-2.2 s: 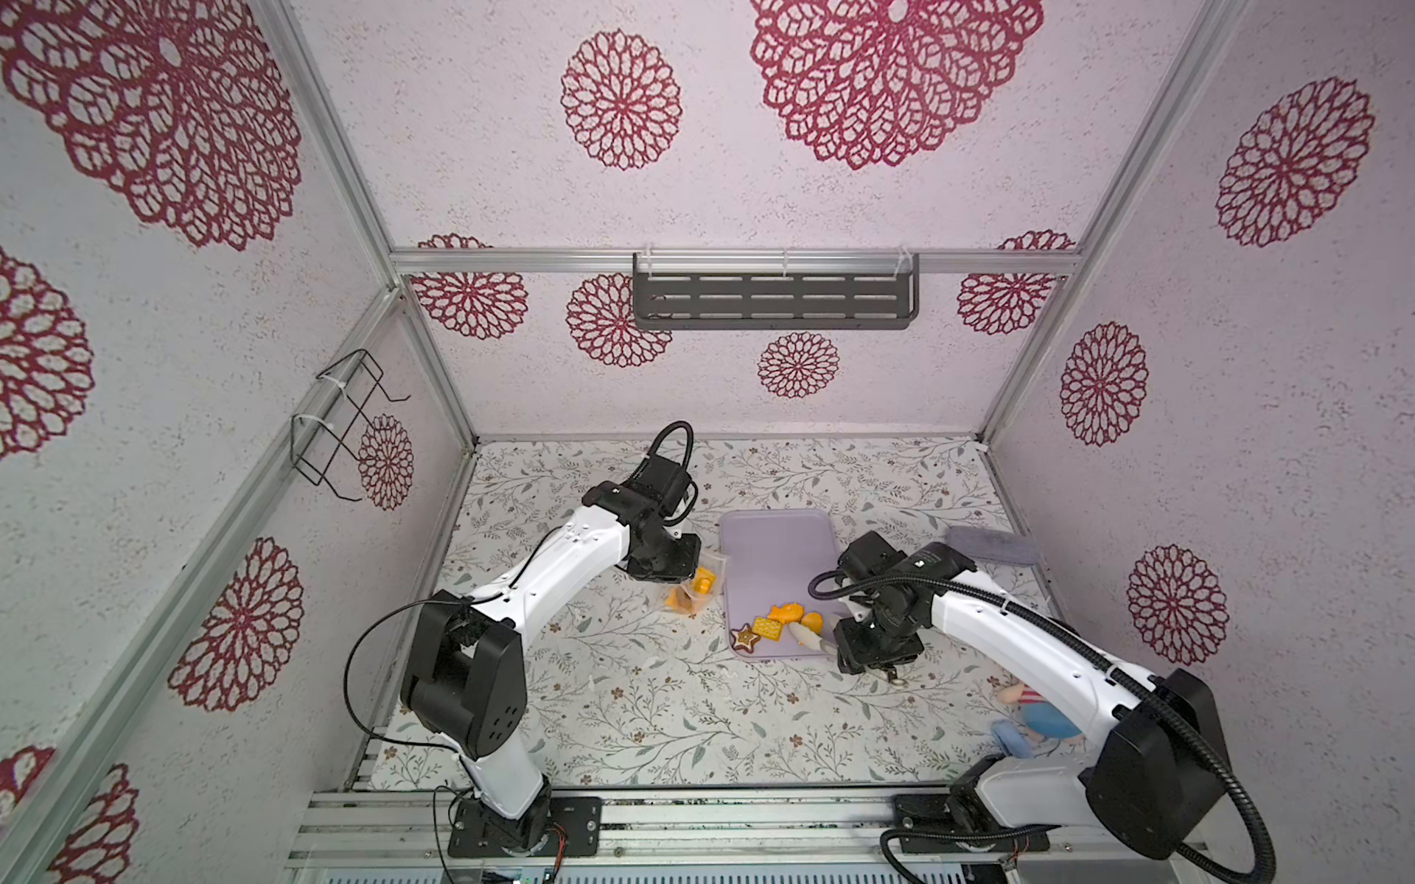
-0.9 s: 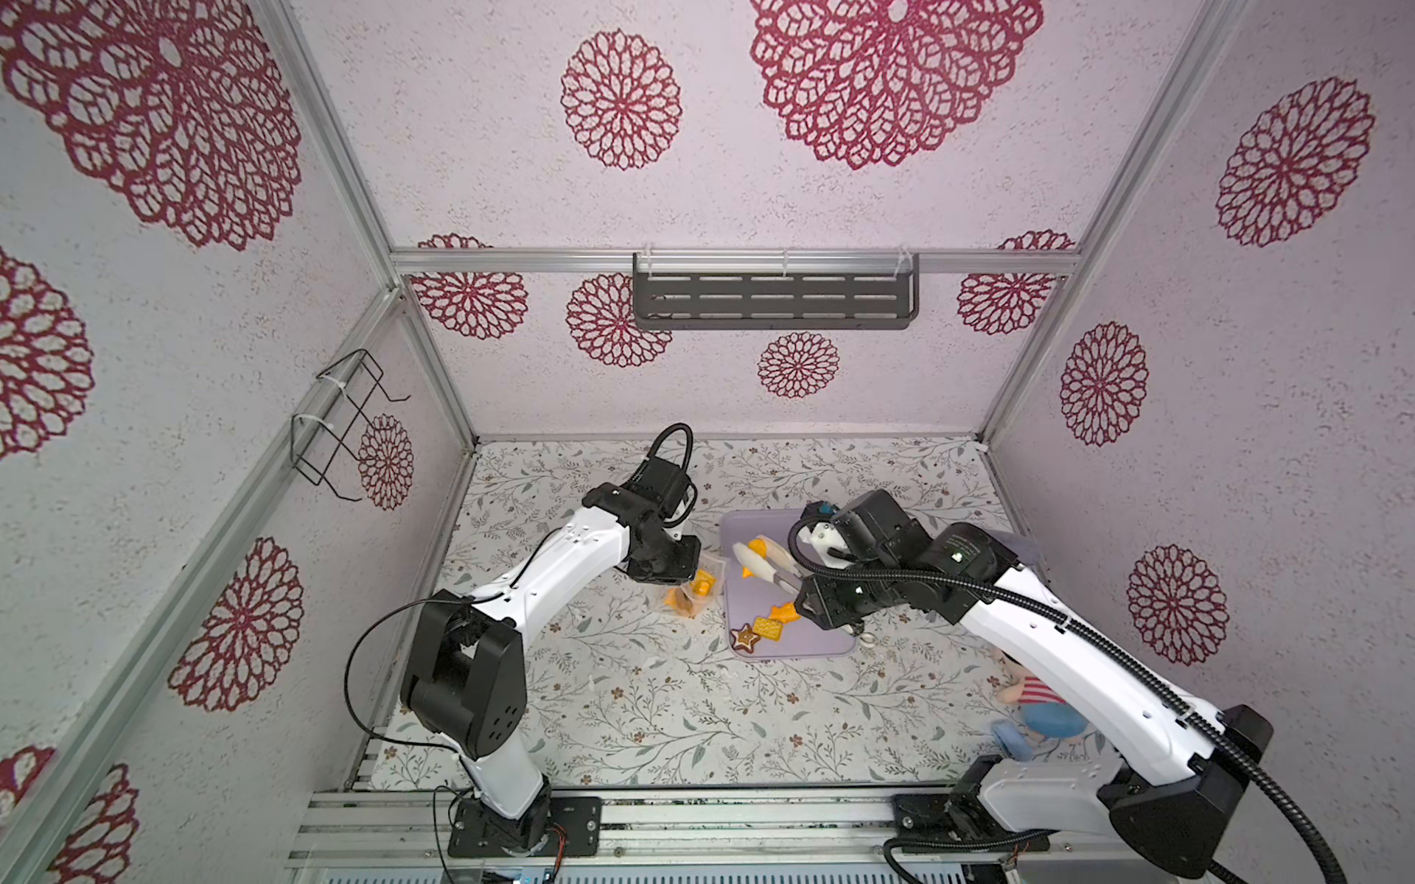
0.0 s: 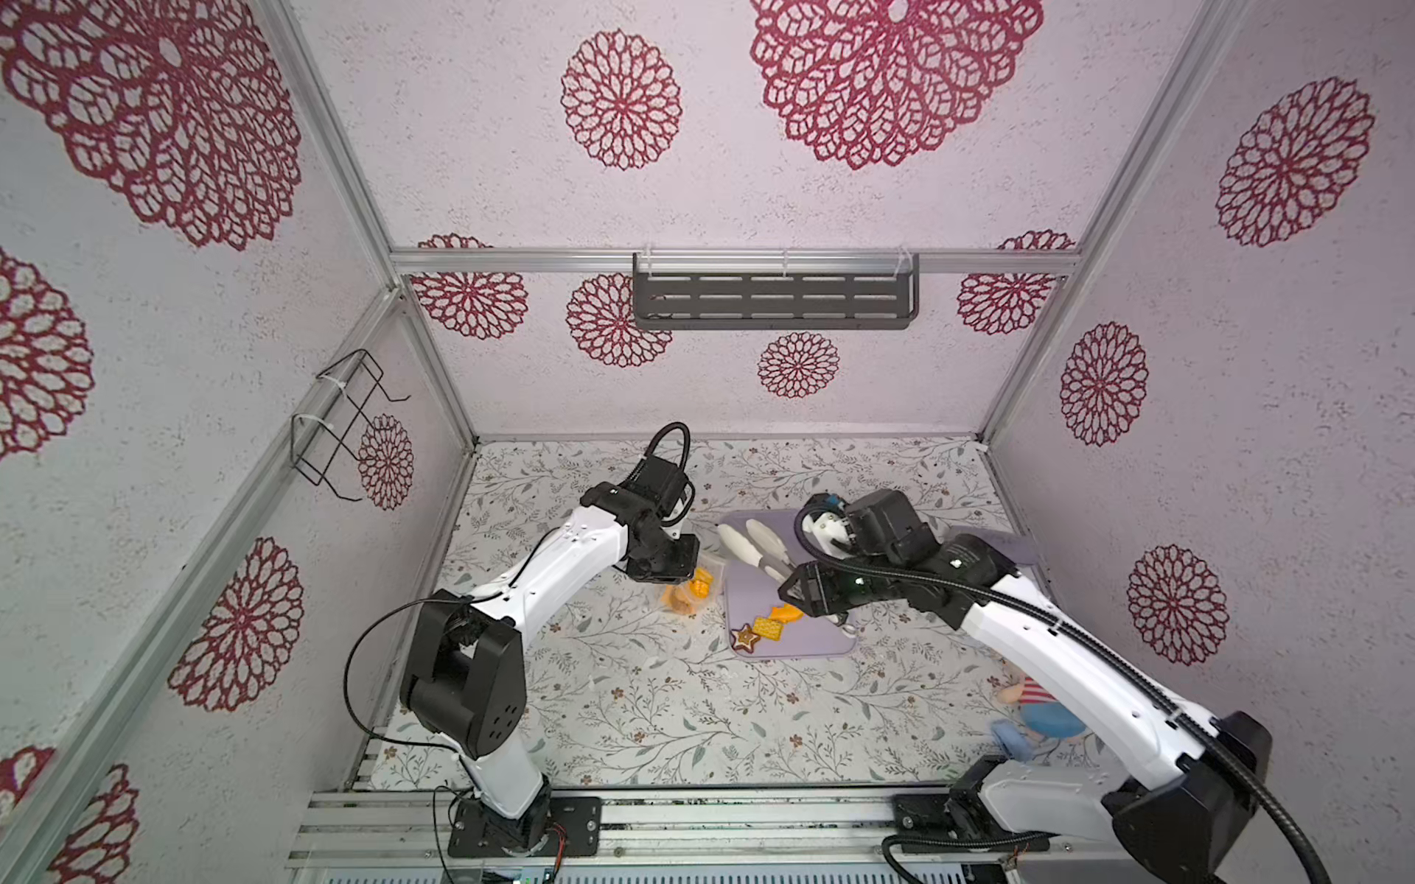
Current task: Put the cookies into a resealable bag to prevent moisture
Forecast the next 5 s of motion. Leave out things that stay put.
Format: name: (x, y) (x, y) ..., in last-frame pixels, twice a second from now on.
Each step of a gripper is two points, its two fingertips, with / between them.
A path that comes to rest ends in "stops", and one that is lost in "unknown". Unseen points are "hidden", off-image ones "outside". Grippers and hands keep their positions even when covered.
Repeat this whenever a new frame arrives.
metal tongs with white tips: (787, 579) (838, 630) (828, 636) (817, 629) (815, 611) (803, 585) (783, 584) (788, 587) (813, 605) (825, 644) (814, 649)
orange fish-shaped cookie: (785, 612) (785, 612) (788, 611) (781, 607) (772, 591) (744, 551) (717, 550) (709, 575) (707, 586) stops
robot's right gripper: (781, 593)/(804, 588) (835, 646)/(864, 642) (823, 654)/(850, 651) (803, 646)/(828, 642) (808, 634)/(824, 631) (807, 592)/(821, 590) (766, 603)/(778, 600) (764, 612)/(782, 608) (823, 625)/(845, 619) (828, 668)/(850, 654) (819, 674)/(842, 657)

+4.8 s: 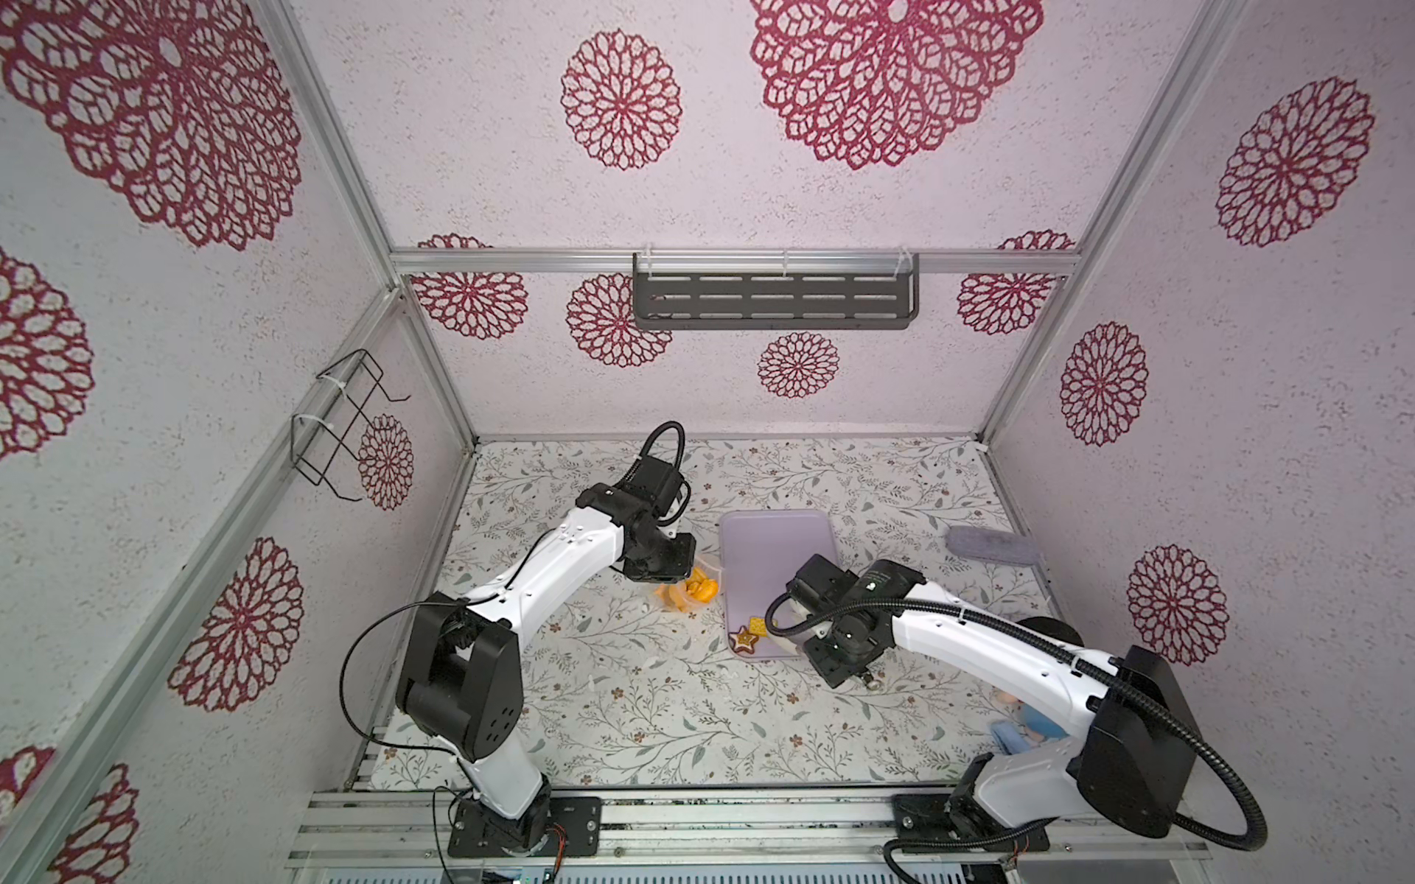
metal tongs with white tips: (816, 650) (810, 648) (802, 646) (793, 625) (777, 604) (775, 619) (790, 652) (789, 659) (784, 655) (779, 639) (771, 607)
yellow rectangular cookie: (761, 625) (764, 624) (756, 620) (742, 590) (714, 564) (696, 575) stops
brown star cookie: (743, 639) (743, 639) (734, 639) (732, 639) (732, 639) (732, 639) (732, 639) (732, 635) (733, 633) (729, 612) (717, 566)
robot's right gripper: (822, 673)/(845, 657) (815, 676)/(837, 658) (807, 674)/(827, 655) (808, 644)/(822, 632) (773, 634)/(788, 622) (794, 616)/(816, 602) (810, 685)/(833, 671) (783, 679)/(806, 663) (778, 683)/(800, 666) (789, 672)/(805, 658) (785, 625)/(801, 613)

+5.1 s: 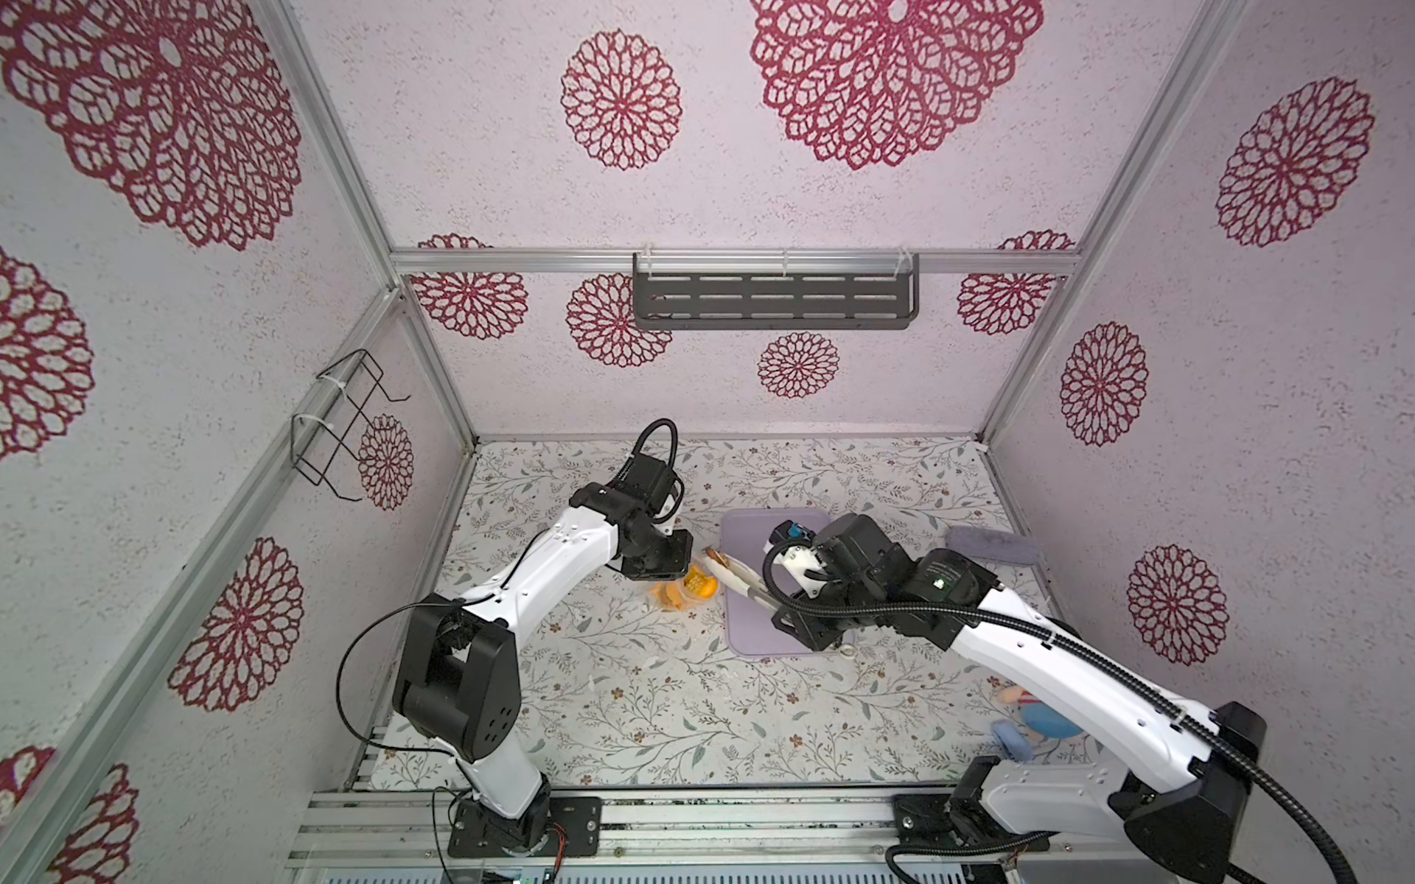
clear resealable bag: (688, 583) (688, 583) (688, 583) (688, 581) (688, 580) (688, 579) (688, 579) (687, 580) (688, 580) (714, 575) (724, 578)
metal tongs with white tips: (769, 601) (764, 601) (827, 580) (821, 613) stops
orange cookie: (694, 583) (688, 588) (688, 588) (688, 588) (686, 587) (683, 586) (683, 586) (683, 587) (684, 590) (713, 591) (727, 592)
orange fish-shaped cookie: (703, 586) (697, 588) (699, 585) (699, 583) (699, 583) (699, 581) (699, 581) (698, 582) (699, 583) (725, 584) (739, 588)
robot's left gripper: (681, 573)/(683, 573) (682, 571)/(683, 571) (684, 571)/(685, 571) (686, 570)/(688, 570) (686, 569)/(687, 568) (687, 565)/(689, 565) (687, 567)/(688, 567) (687, 567)/(688, 567) (687, 567)/(688, 567) (686, 568)/(696, 568) (645, 571)/(696, 579)
robot's right gripper: (775, 622)/(790, 611) (757, 623)/(778, 609) (828, 606)/(852, 600) (812, 626)/(844, 616) (805, 608)/(845, 598) (763, 566)/(781, 567) (728, 556)/(739, 558) (723, 558)/(732, 559) (725, 556)/(726, 556) (740, 538)/(742, 538) (735, 549)/(736, 550)

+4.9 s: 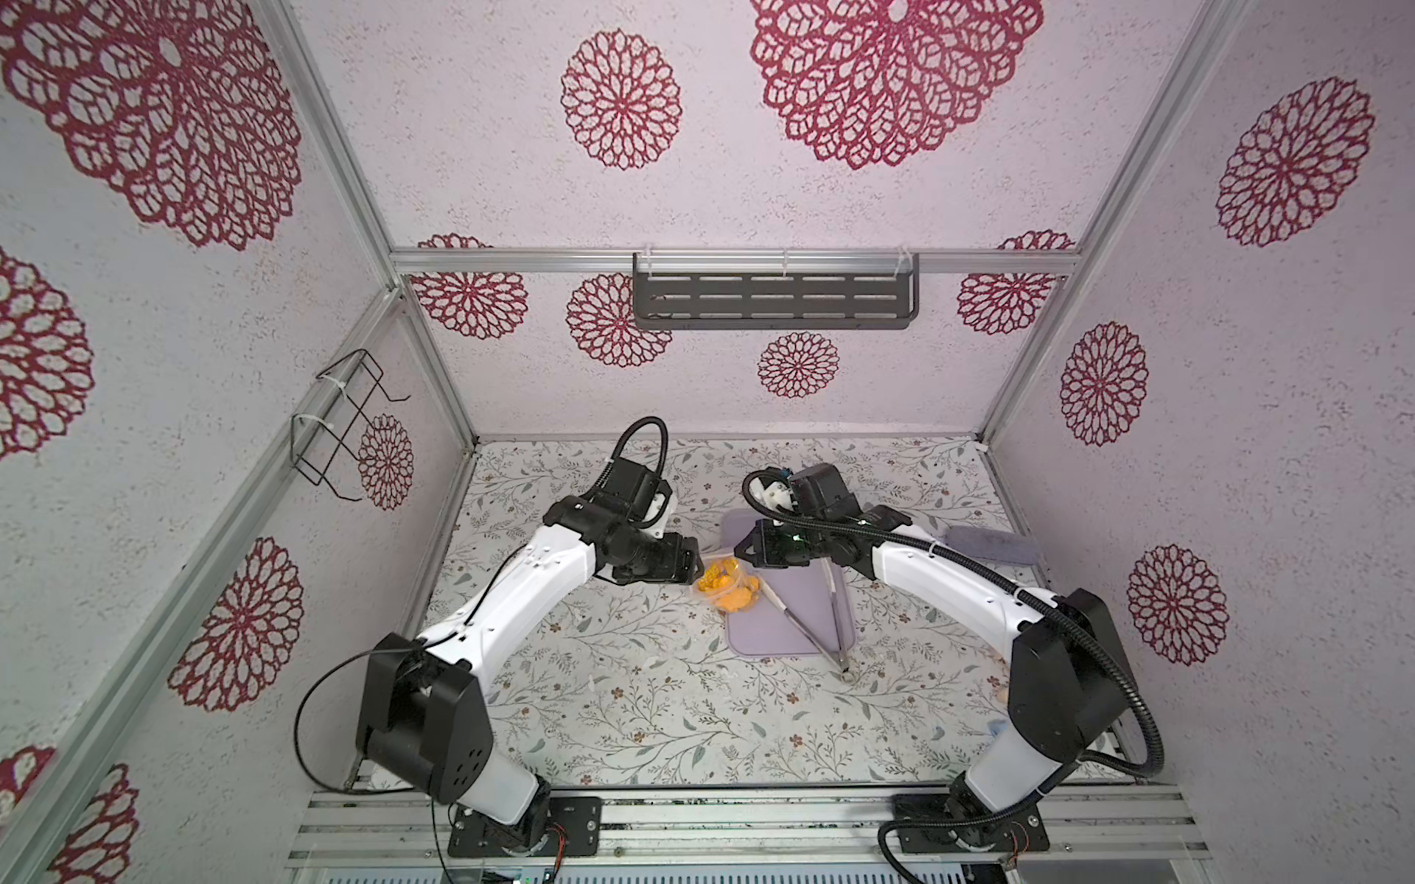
clear resealable bag: (725, 579) (721, 577) (724, 577) (725, 578) (705, 605) (693, 630) stops
orange cookie: (727, 592) (728, 590) (730, 590) (727, 593) (705, 618) (694, 644) stops
orange fish-shaped cookie: (741, 588) (737, 588) (738, 588) (735, 589) (712, 616) (701, 642) stops
yellow rectangular cookie: (714, 577) (712, 575) (713, 574) (717, 575) (703, 591) (696, 613) (700, 617) (696, 621) (695, 618) stops
brown star cookie: (725, 575) (725, 575) (725, 575) (725, 578) (703, 605) hidden hidden hidden hidden hidden hidden
robot's left gripper: (658, 572)/(702, 572) (655, 589)/(699, 621) (685, 584)/(705, 601) (699, 584)/(700, 586) (682, 602)/(683, 604) (683, 623)/(685, 625) (682, 626)/(683, 628) (676, 623)/(677, 625) stops
robot's right gripper: (735, 551)/(737, 551) (735, 546)/(737, 546) (736, 545)/(737, 545) (737, 543)/(739, 543) (726, 535)/(731, 534) (764, 593)/(773, 539) (728, 622)/(713, 570) (723, 598)/(722, 595) (740, 591)/(740, 589) (741, 618)/(733, 566) (716, 629)/(707, 581)

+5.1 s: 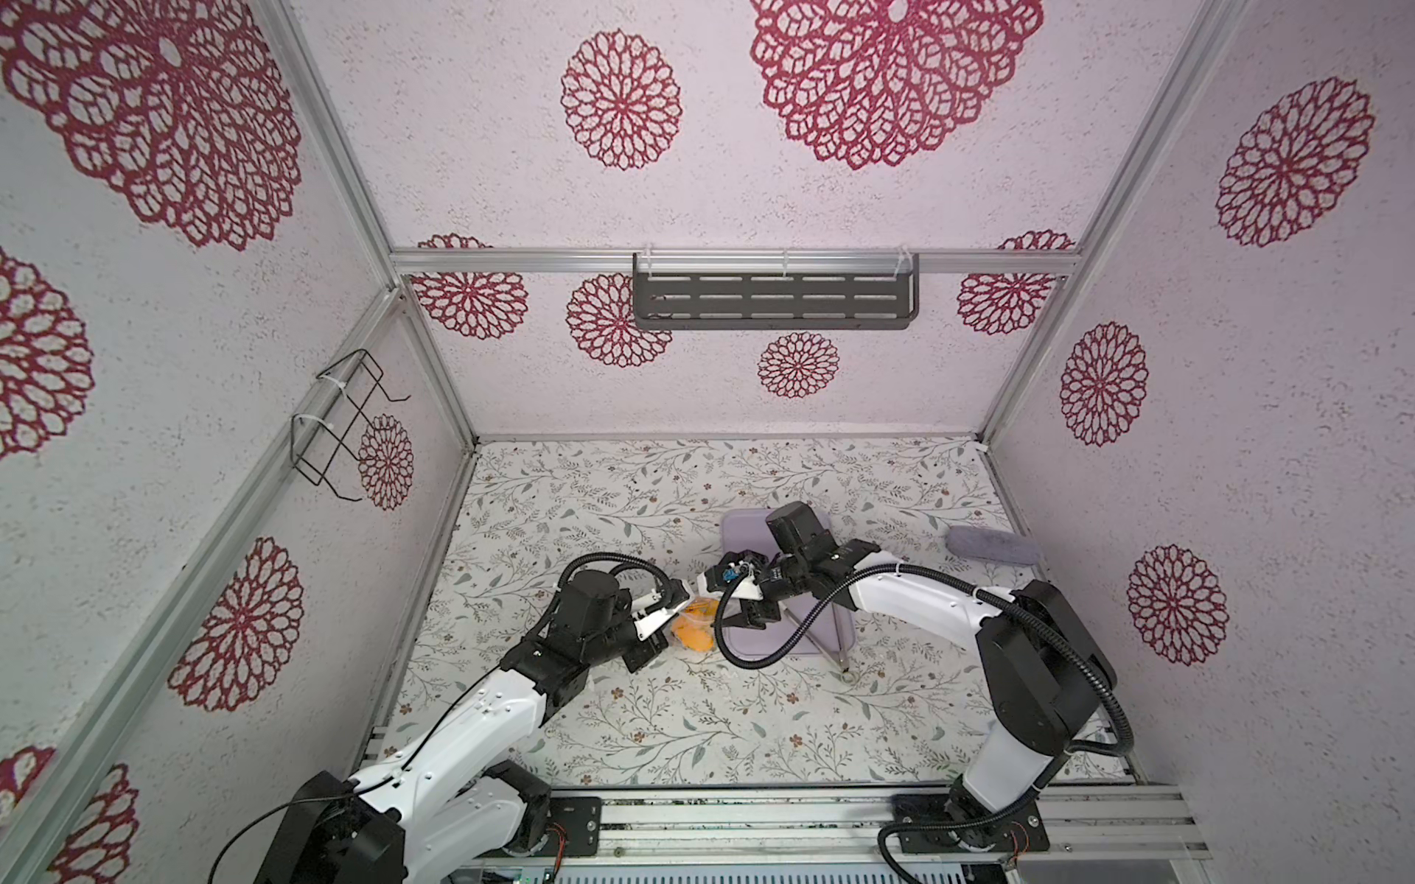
robot's left gripper: (674, 613)/(675, 615) (672, 609)/(673, 611) (671, 602)/(683, 625) (693, 594)/(714, 638) (703, 604)/(708, 612) (701, 613)/(702, 615) (702, 615)/(703, 617) (700, 613)/(701, 615) (699, 614)/(699, 616) (696, 613)/(697, 615) (682, 598)/(696, 623)
robot's right gripper: (713, 624)/(706, 582) (715, 604)/(714, 602) (730, 604)/(730, 602) (731, 600)/(731, 598) (731, 601)/(731, 599) (737, 614)/(732, 584) (720, 621)/(714, 589) (714, 609)/(713, 598) (710, 605)/(709, 600) (727, 608)/(726, 596) (736, 598)/(735, 596)

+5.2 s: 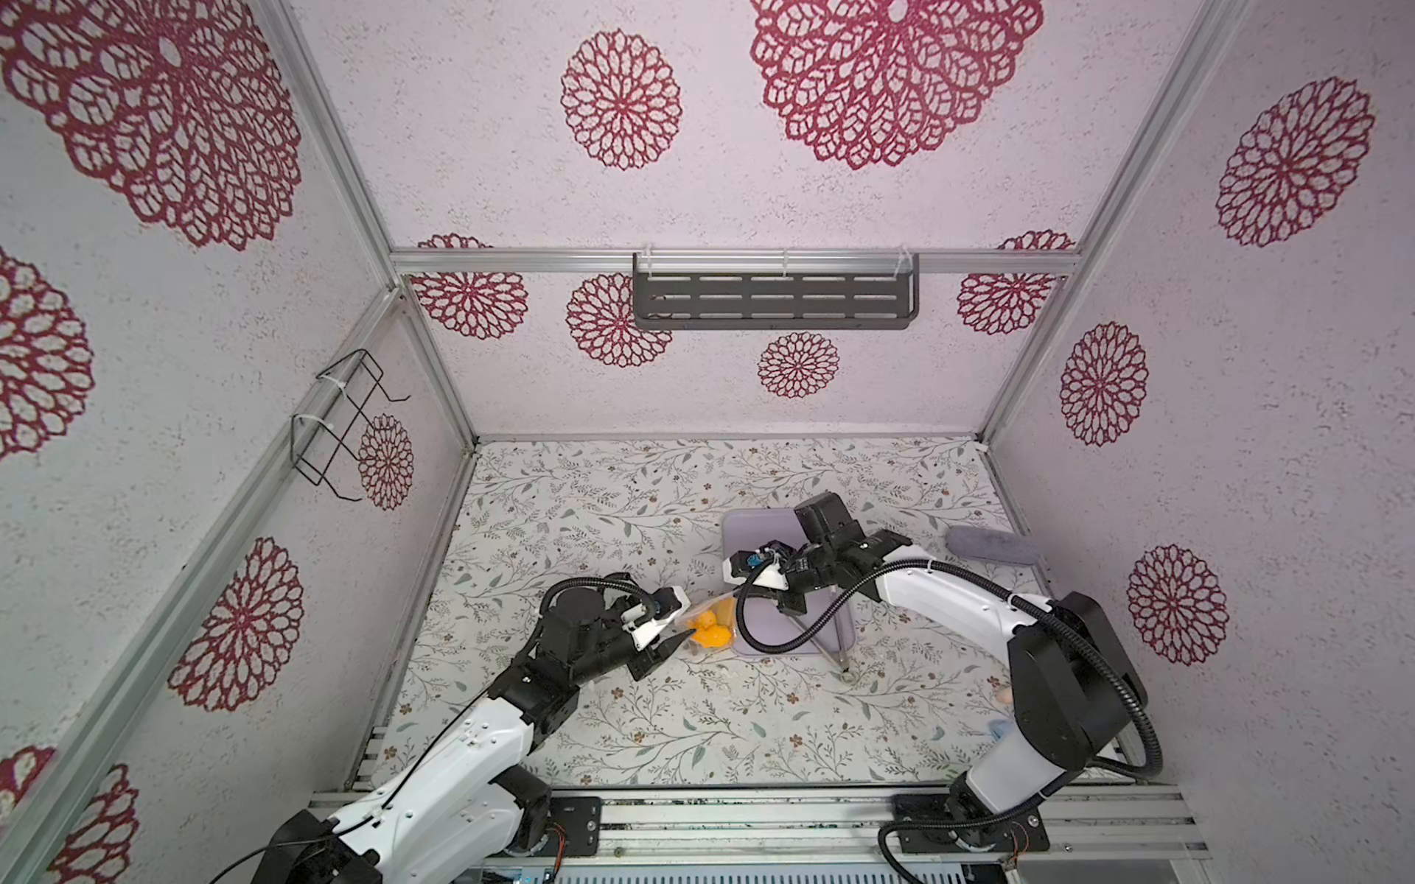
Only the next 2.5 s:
clear resealable bag: (707, 619) (691, 600) (672, 591) (652, 585) stops
orange cookie: (712, 634) (692, 616) (665, 600) (638, 584) stops
orange fish-shaped cookie: (719, 636) (700, 618) (675, 604) (649, 591) stops
yellow rectangular cookie: (705, 621) (685, 603) (659, 589) (631, 577) stops
robot's left gripper: (676, 602)/(693, 632) (661, 605)/(662, 607) (636, 581)/(638, 582) (584, 511)/(623, 533) (489, 564)/(553, 554) (498, 575)/(554, 565)
robot's right gripper: (737, 594)/(737, 592) (723, 578)/(723, 576) (697, 559)/(697, 541) (733, 509)/(751, 474) (897, 548)/(955, 537) (904, 570)/(959, 573)

